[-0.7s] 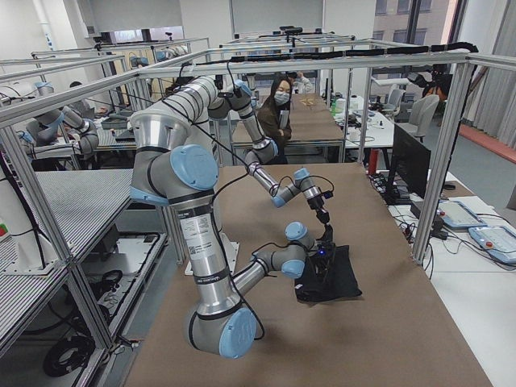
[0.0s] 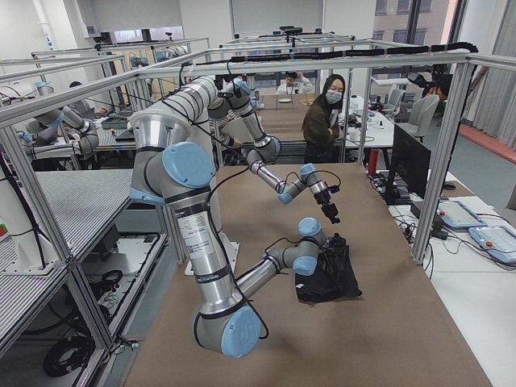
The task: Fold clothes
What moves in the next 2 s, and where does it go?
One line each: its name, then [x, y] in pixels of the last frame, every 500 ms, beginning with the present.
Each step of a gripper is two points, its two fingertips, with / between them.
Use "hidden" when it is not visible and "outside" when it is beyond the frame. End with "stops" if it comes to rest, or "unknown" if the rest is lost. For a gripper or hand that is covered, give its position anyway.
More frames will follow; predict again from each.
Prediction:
left gripper: [333, 223]/[339, 222] [336, 216]/[343, 214] [340, 208]/[346, 207] [343, 200]/[350, 199] [345, 196]/[352, 195]
right gripper: [337, 276]/[339, 274] [343, 278]/[344, 276] [348, 280]/[350, 279] [354, 283]/[356, 281] [383, 295]/[386, 293]

